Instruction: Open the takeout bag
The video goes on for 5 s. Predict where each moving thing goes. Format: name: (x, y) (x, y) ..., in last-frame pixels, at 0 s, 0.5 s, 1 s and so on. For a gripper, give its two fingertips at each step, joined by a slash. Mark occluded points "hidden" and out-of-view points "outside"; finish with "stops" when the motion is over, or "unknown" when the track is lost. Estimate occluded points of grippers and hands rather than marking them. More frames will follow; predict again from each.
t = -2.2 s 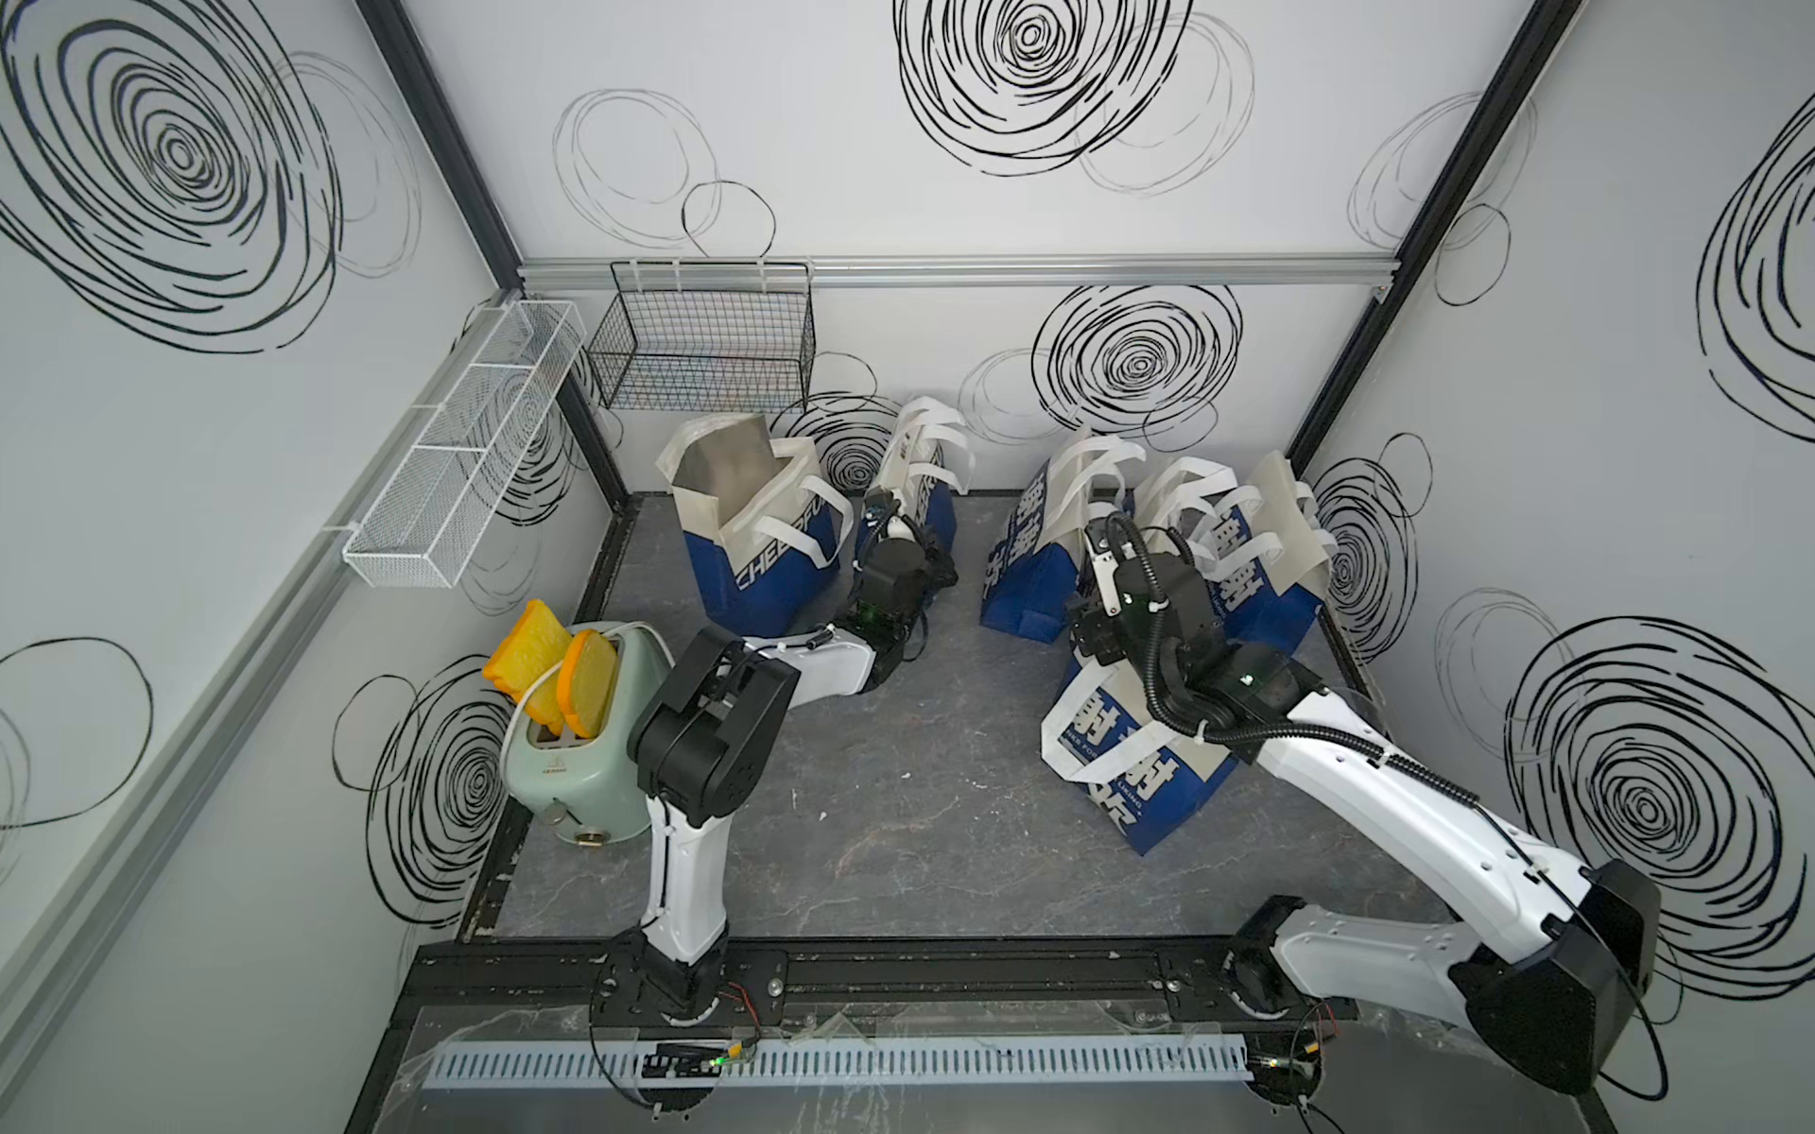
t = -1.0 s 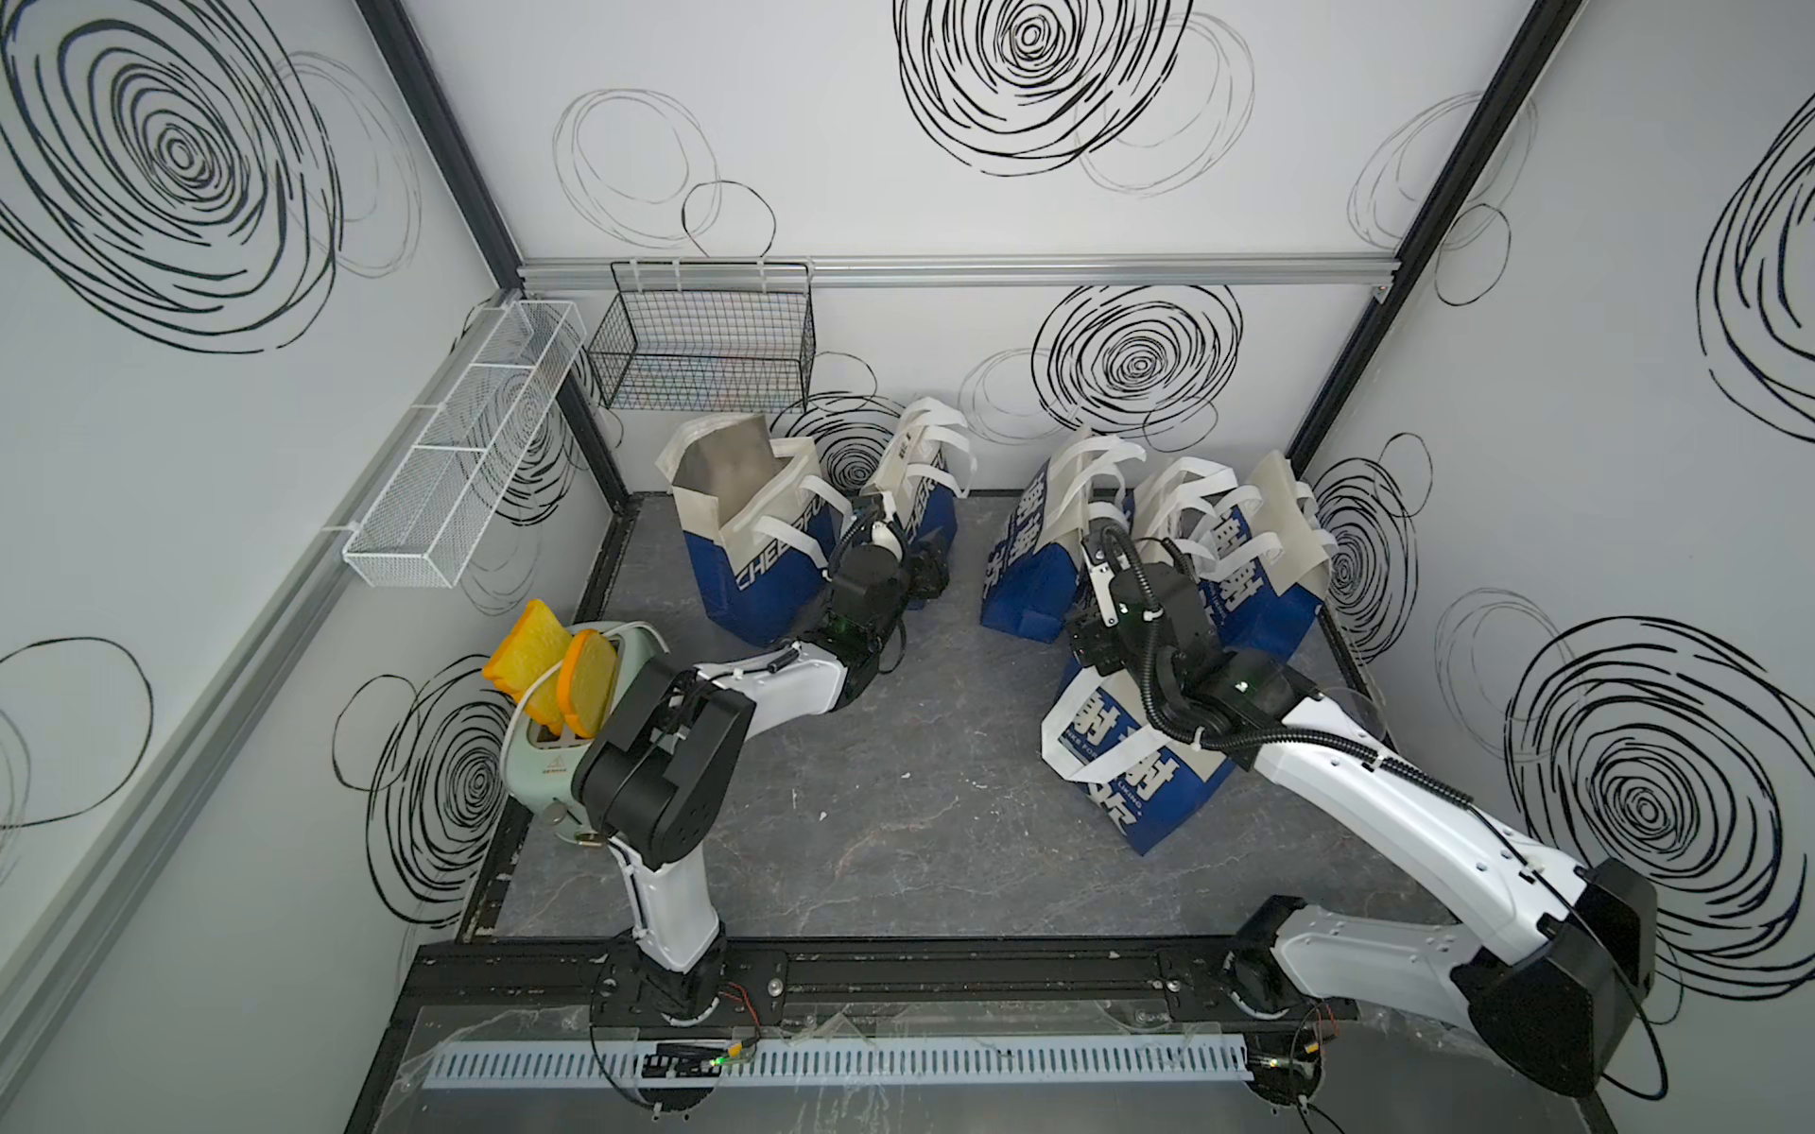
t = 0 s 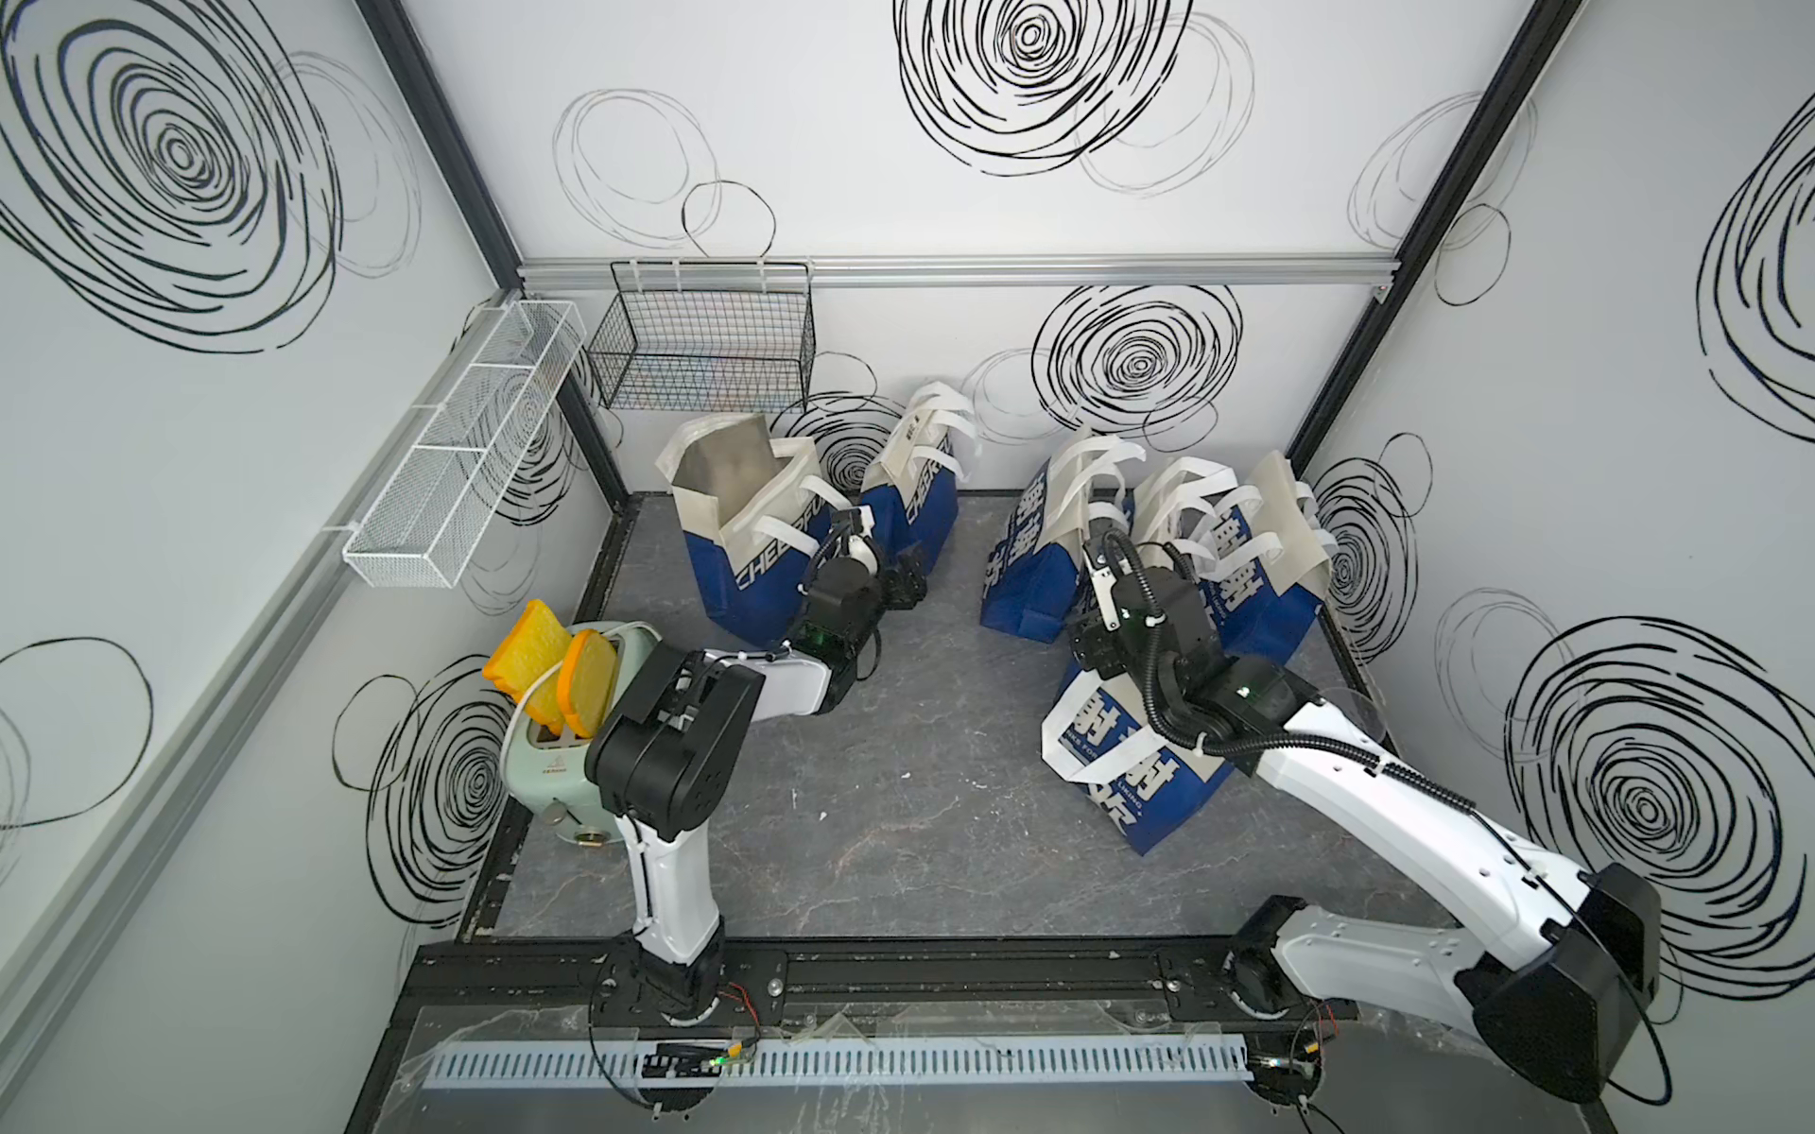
blue and white takeout bag: (913, 485) (913, 485) (913, 485) (913, 485) (914, 487) (915, 494) (897, 539) (881, 579) (874, 598) (868, 618) (872, 624)
left gripper: (888, 558)/(925, 576) (910, 561)/(944, 576) (906, 557)/(940, 571) (909, 538)/(942, 552) (909, 526)/(939, 540) (900, 531)/(927, 543) (871, 579)/(889, 589) (844, 627)/(857, 634) (827, 655)/(840, 662) (811, 683)/(822, 689) (817, 686)/(828, 692)
right gripper: (1072, 635)/(1095, 624) (1069, 638)/(1092, 627) (1069, 638)/(1092, 627) (1068, 639)/(1090, 628) (1066, 641)/(1088, 629) (1064, 641)/(1087, 629) (985, 593)/(1008, 583) (908, 596)/(930, 586) (867, 654)/(888, 640) (825, 712)/(845, 695) (830, 704)/(850, 687)

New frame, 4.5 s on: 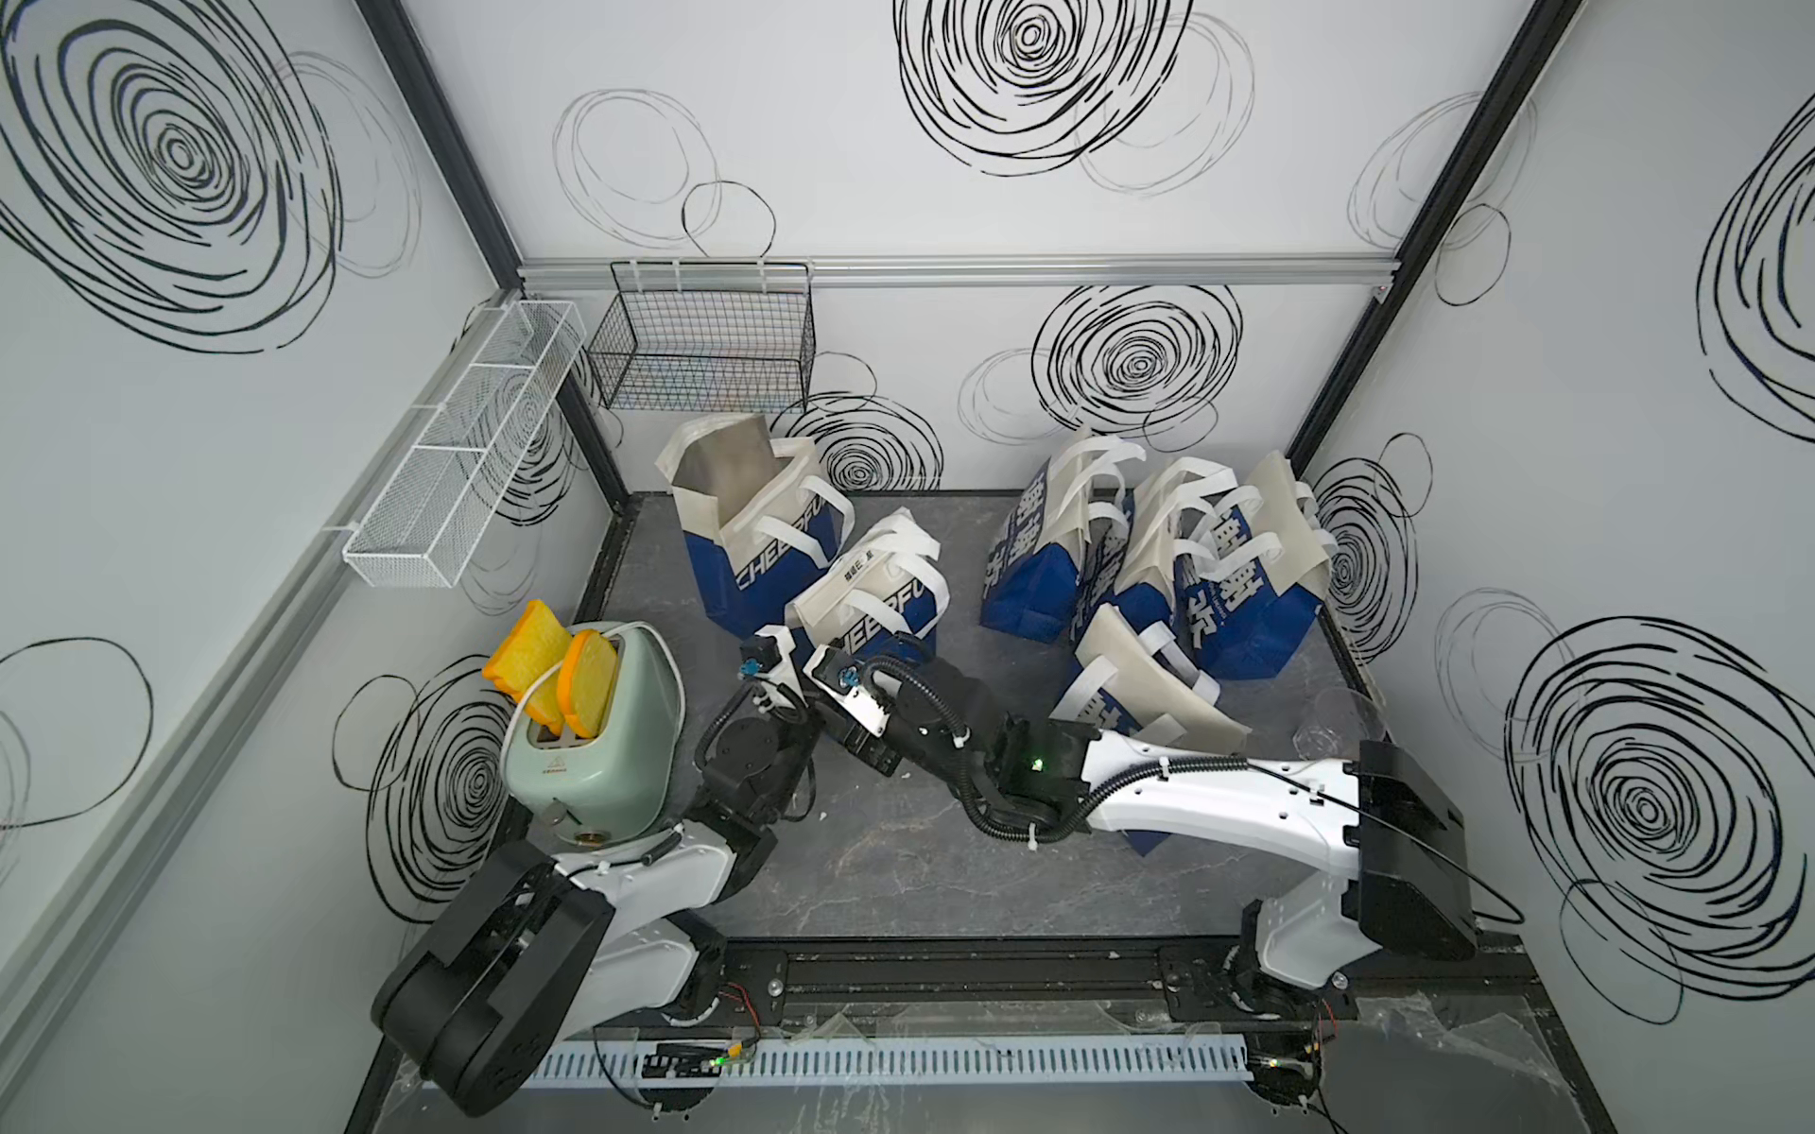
blue and white takeout bag: (868, 618) (872, 624) (877, 629) (882, 635) (885, 638) (885, 638) (885, 641) (885, 644) stops
right gripper: (825, 712)/(845, 695) (830, 704)/(850, 687) (835, 696)/(855, 679) (839, 689)/(859, 672) (837, 692)/(856, 675) (837, 689)/(856, 672) (834, 689)/(854, 672) (834, 692)/(854, 675) (831, 683)/(851, 666) (845, 638)/(865, 621) (856, 678)/(876, 658)

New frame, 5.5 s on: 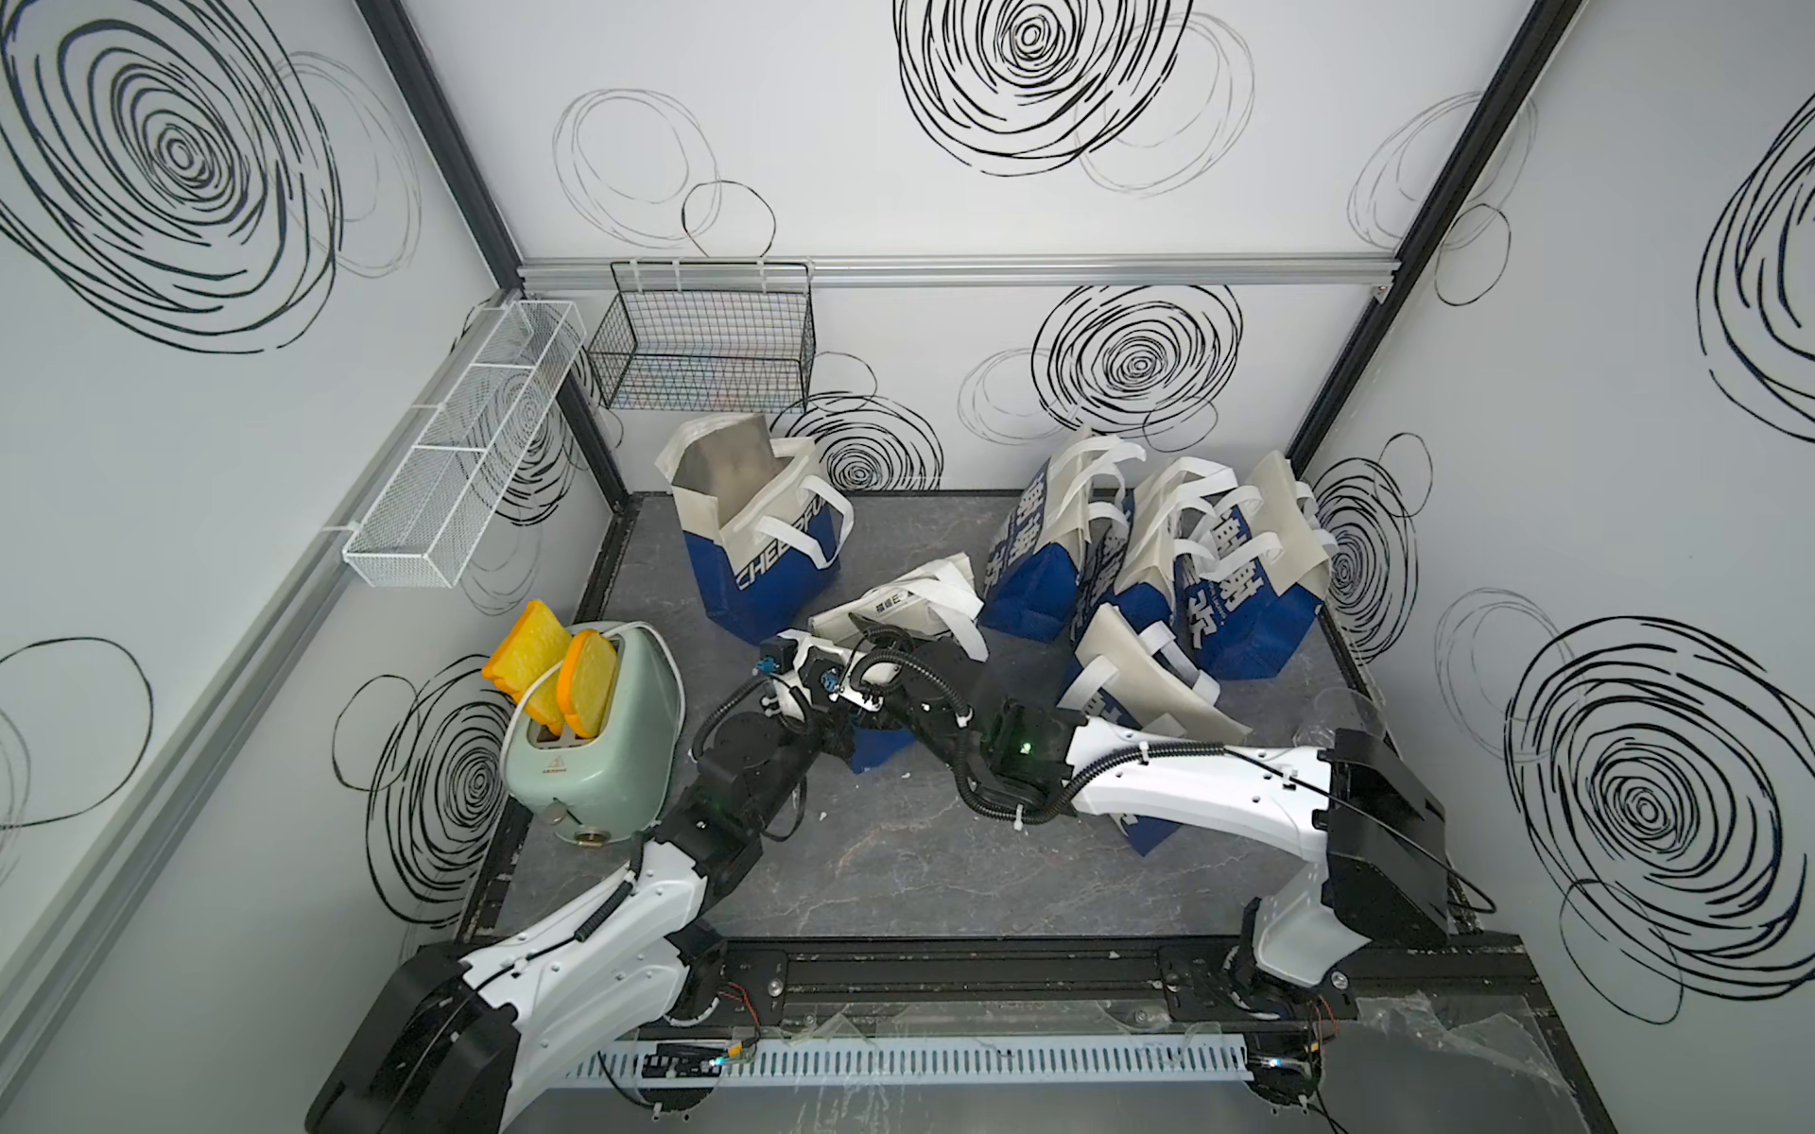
right gripper: (842, 703)/(862, 686) (839, 703)/(859, 686) (835, 703)/(855, 686) (831, 699)/(850, 682) (825, 692)/(845, 675) (833, 672)/(853, 655) (846, 652)/(866, 635) (858, 642)/(877, 624) (873, 657)/(891, 638) (858, 688)/(878, 668) (849, 708)/(869, 688)

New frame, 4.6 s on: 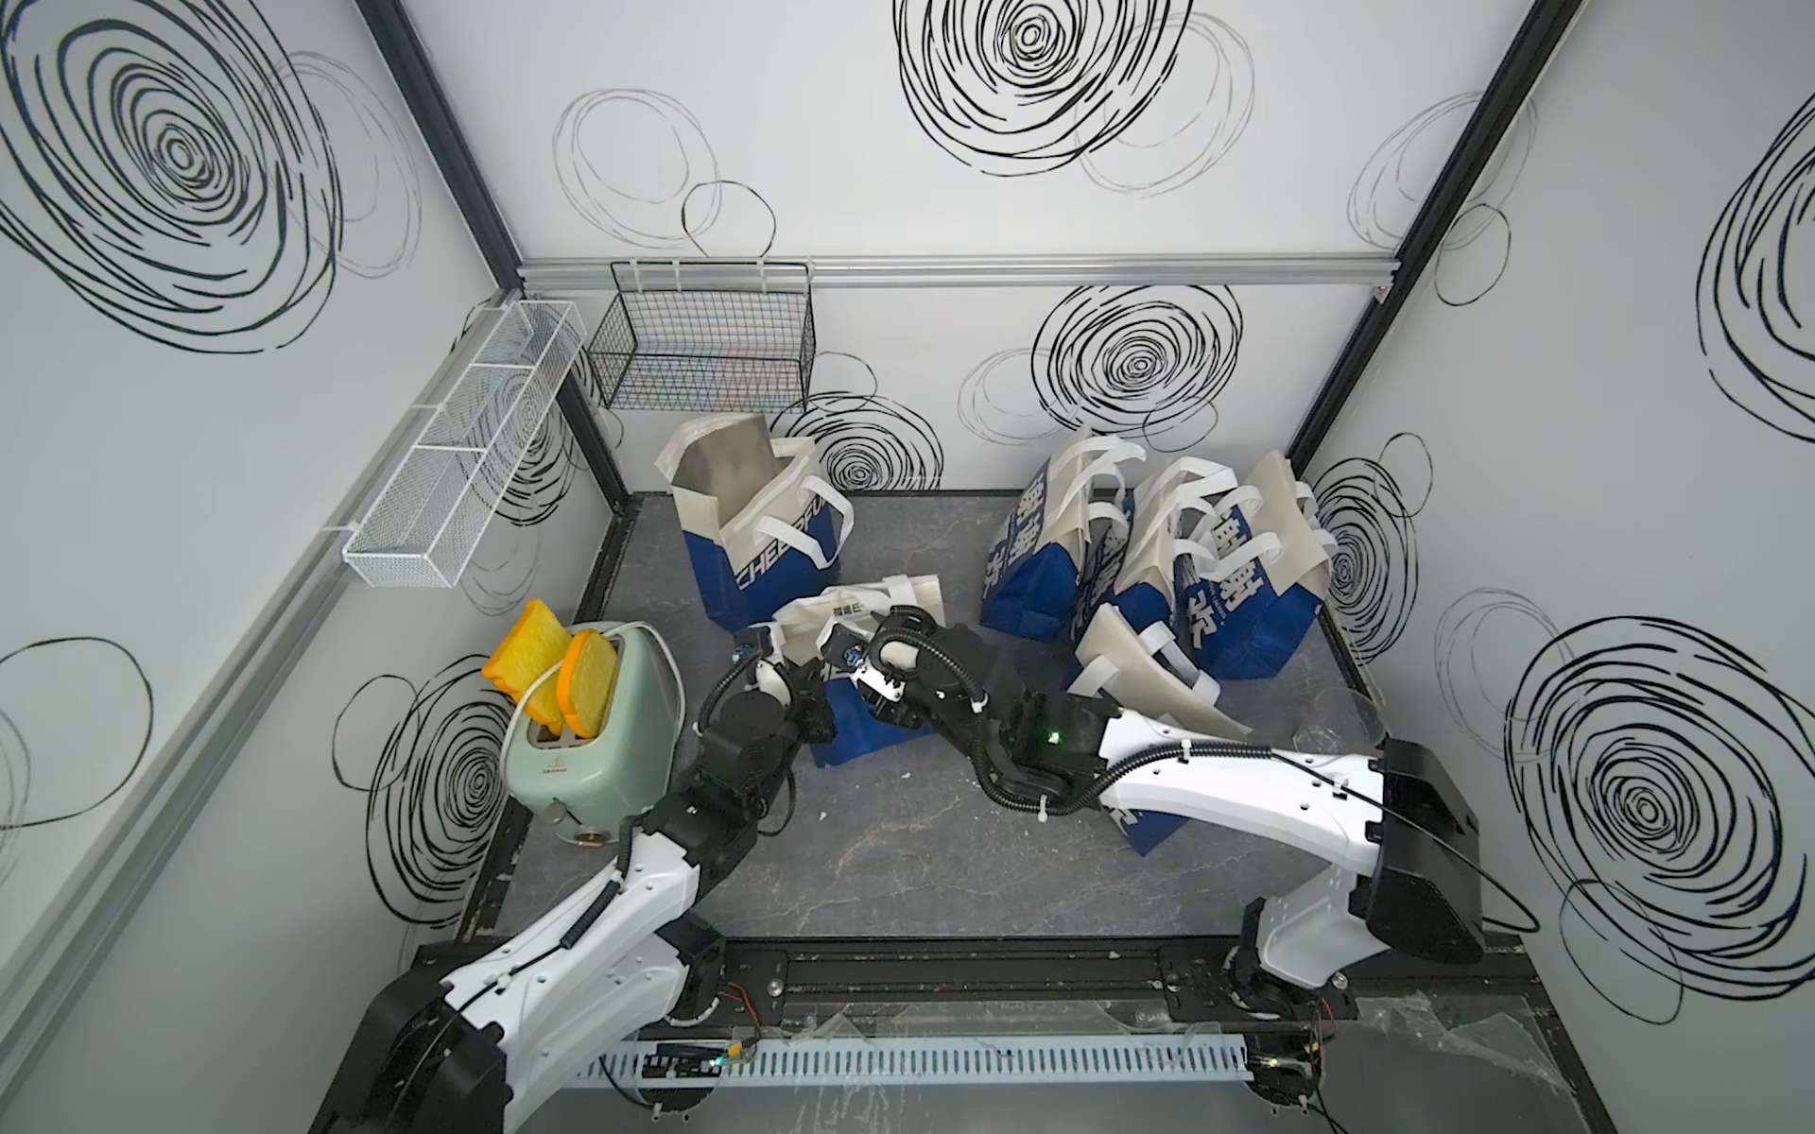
right gripper: (854, 695)/(874, 675) (848, 712)/(868, 692) (843, 692)/(863, 674) (838, 673)/(858, 656) (827, 665)/(847, 648) (816, 659)/(836, 642) (810, 645)/(830, 628) (839, 621)/(859, 604) (862, 623)/(882, 606) (866, 647)/(886, 628) (870, 670)/(890, 650)

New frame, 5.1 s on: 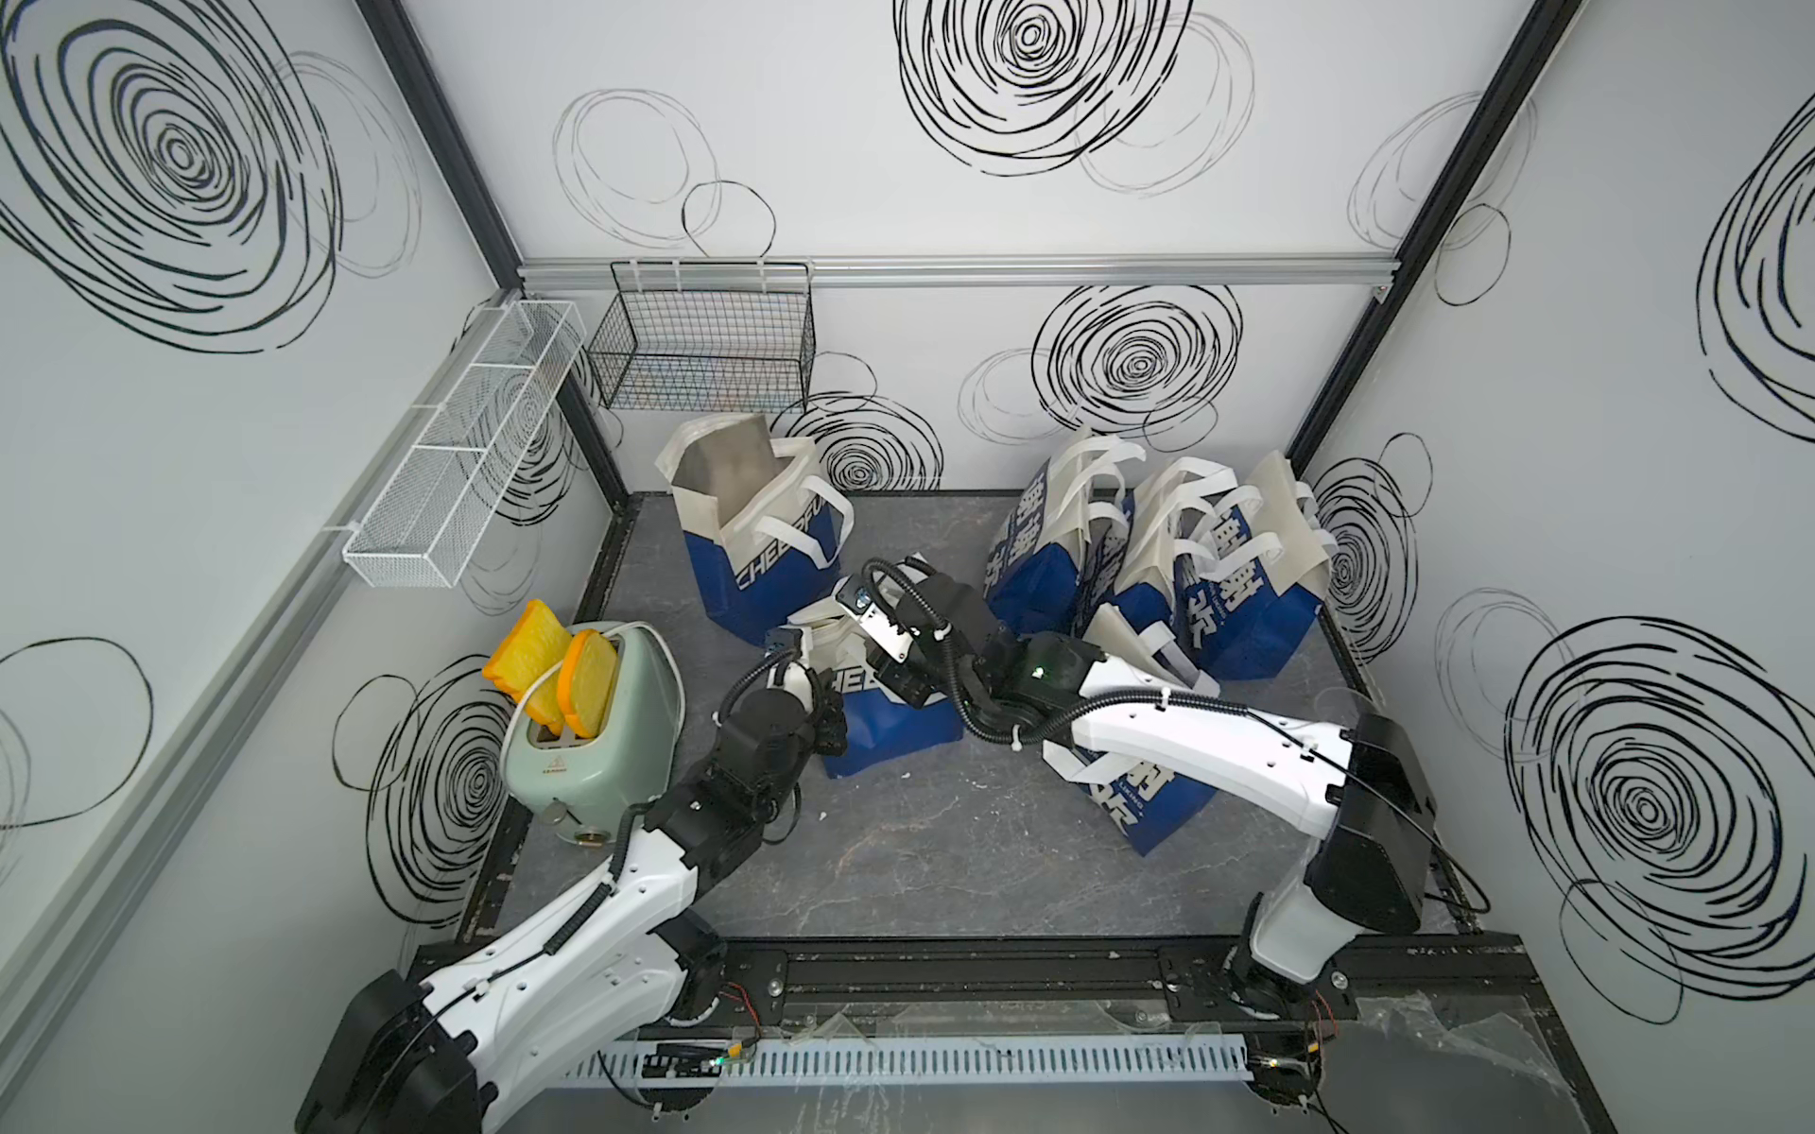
right gripper: (871, 675)/(890, 655) (868, 666)/(888, 646) (856, 661)/(876, 641) (864, 646)/(883, 627) (883, 638)/(902, 618) (906, 644)/(924, 624) (917, 653)/(934, 634) (883, 662)/(901, 642) (863, 649)/(883, 629) stops

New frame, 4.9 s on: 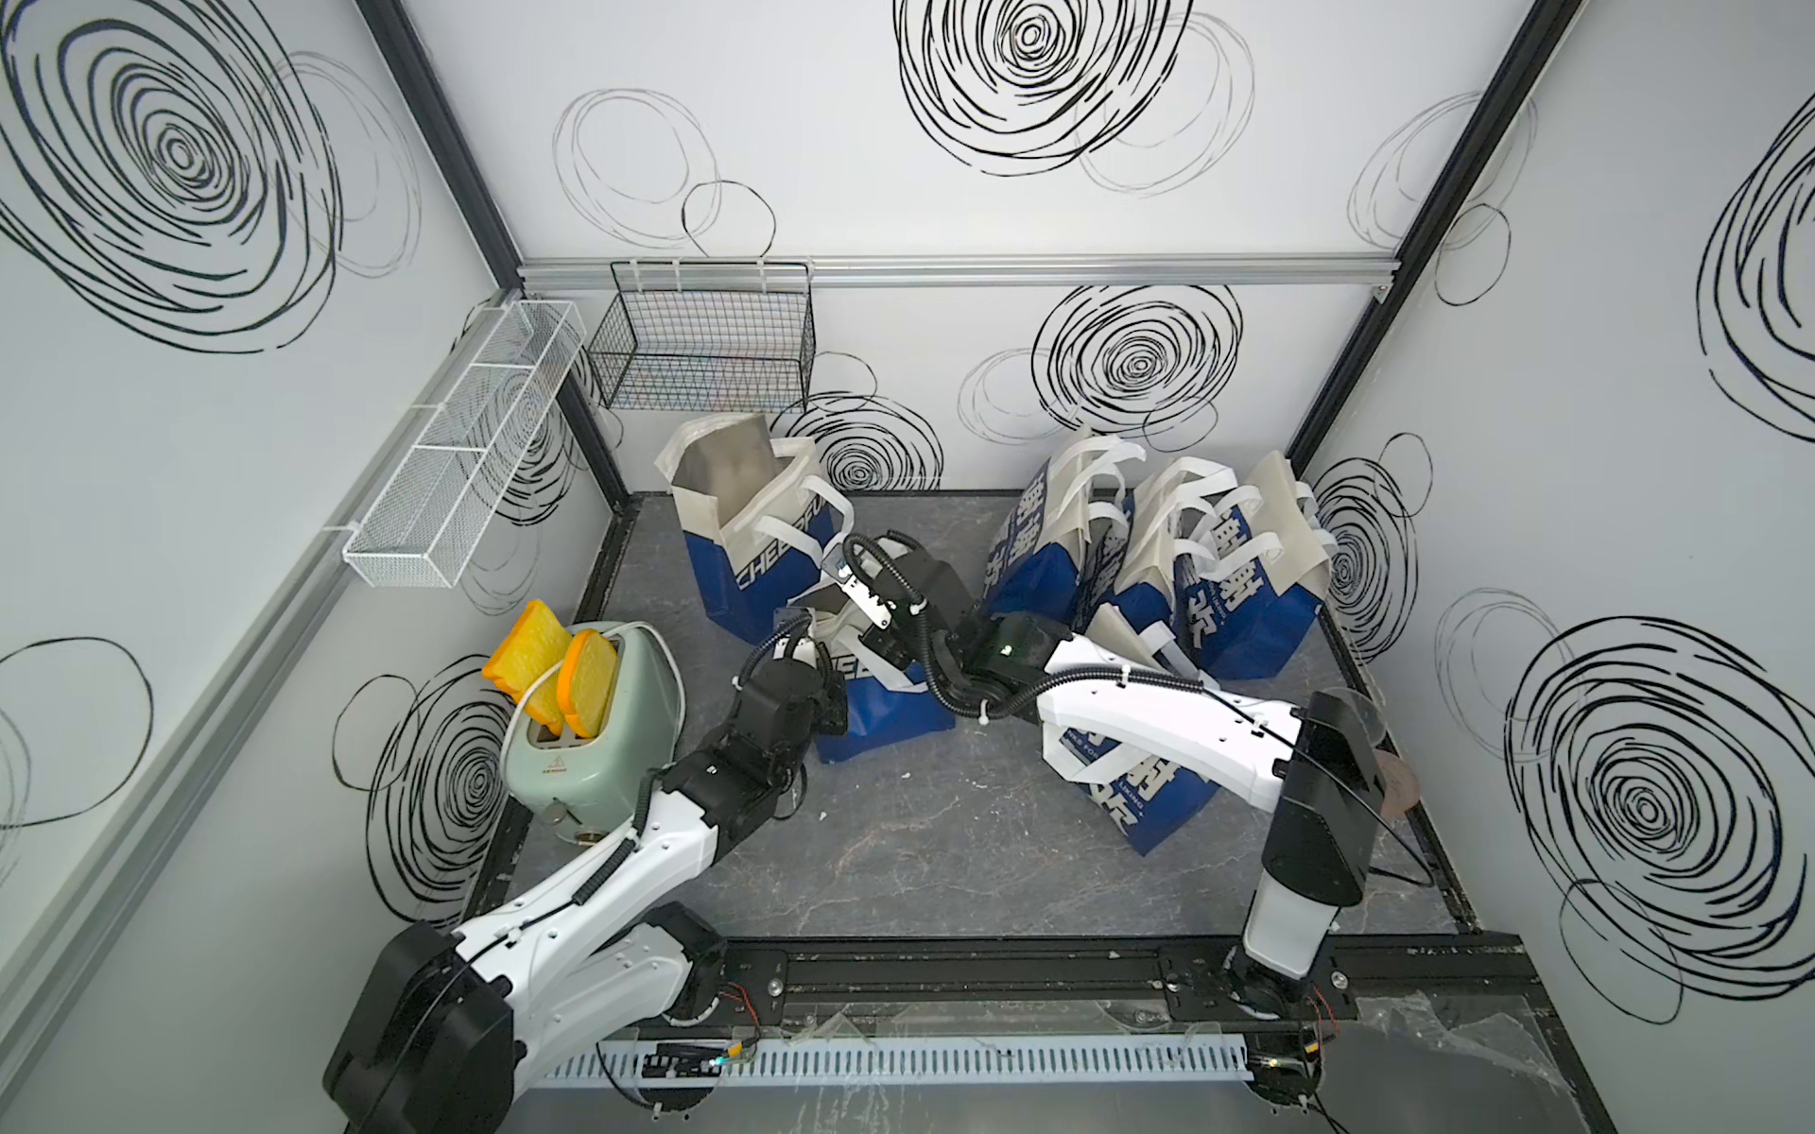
blue and white takeout bag: (871, 658) (879, 646) (866, 640) (853, 633) (843, 619) (837, 593) stops
left gripper: (822, 678)/(834, 683) (825, 663)/(837, 669) (814, 664)/(826, 670) (804, 666)/(815, 671) (798, 652)/(809, 657) (800, 615)/(811, 621) (796, 616)/(814, 624) (786, 652)/(820, 666) (774, 704)/(810, 706) (919, 678)/(953, 671) (981, 639)/(1015, 637)
right gripper: (865, 644)/(885, 624) (882, 618)/(902, 598) (897, 607)/(916, 588) (912, 596)/(930, 579) (943, 591)/(961, 575) (995, 595)/(1015, 581) (1012, 599)/(1032, 584) (1018, 607)/(1038, 593) (1054, 602)/(1076, 588) (1174, 590)/(1192, 576) (1212, 595)/(1231, 581)

